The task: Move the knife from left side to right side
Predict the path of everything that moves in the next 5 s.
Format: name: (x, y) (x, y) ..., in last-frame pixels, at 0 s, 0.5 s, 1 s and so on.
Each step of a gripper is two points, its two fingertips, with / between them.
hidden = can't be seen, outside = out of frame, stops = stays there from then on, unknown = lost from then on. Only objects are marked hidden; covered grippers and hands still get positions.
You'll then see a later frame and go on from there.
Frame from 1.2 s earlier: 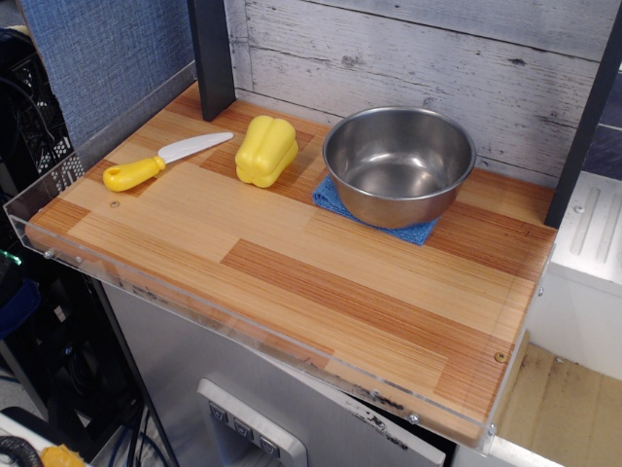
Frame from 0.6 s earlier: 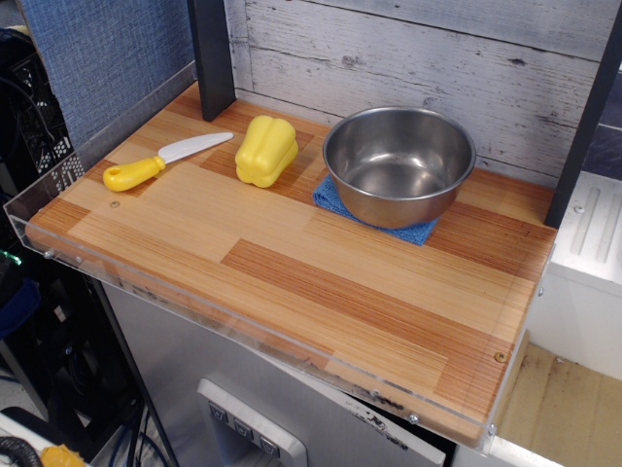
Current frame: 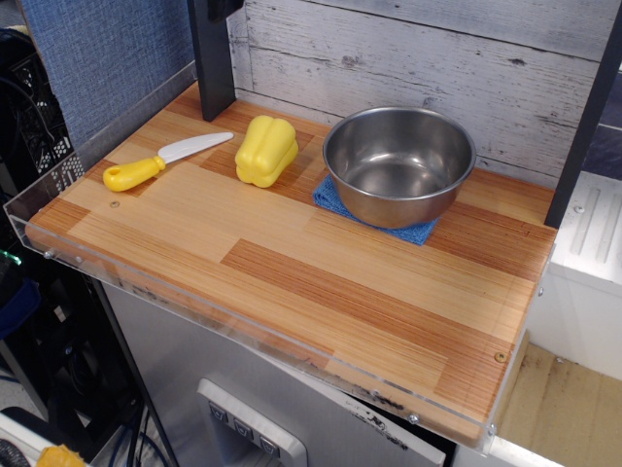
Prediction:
yellow-handled toy knife: (163, 161) (163, 161) (163, 161) (163, 161) (163, 161) (164, 160) (164, 158) (154, 128) (177, 31) (309, 49) (404, 150)
black robot gripper: (160, 0)/(218, 20) (124, 56)/(183, 81) (111, 86)/(164, 110) (99, 116)/(145, 139) (100, 153)/(145, 174) (118, 172)/(159, 190) (134, 174)/(168, 189) (126, 146)/(158, 158) (152, 46)/(192, 56) (285, 70)/(331, 85) (377, 176)/(427, 194)

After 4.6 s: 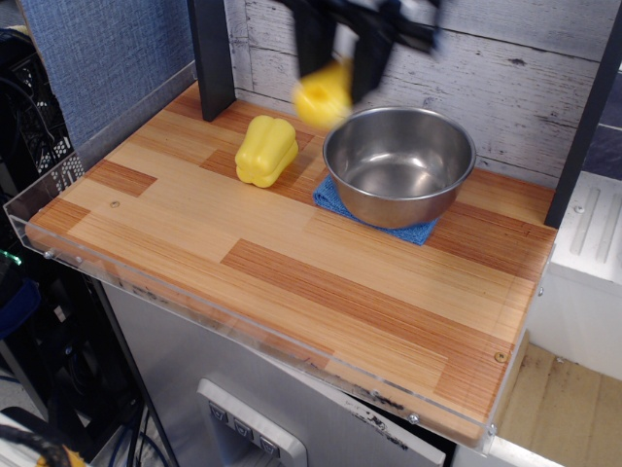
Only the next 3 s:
yellow-handled toy knife: (337, 60) (421, 172) (466, 250) (452, 275) (444, 310) (444, 330) (444, 330)
black robot gripper: (313, 85)/(360, 101) (393, 198)/(443, 217) (434, 277)/(487, 297) (420, 302)/(469, 323) (399, 318)/(464, 343) (395, 236)/(484, 274) (402, 154)/(499, 199)

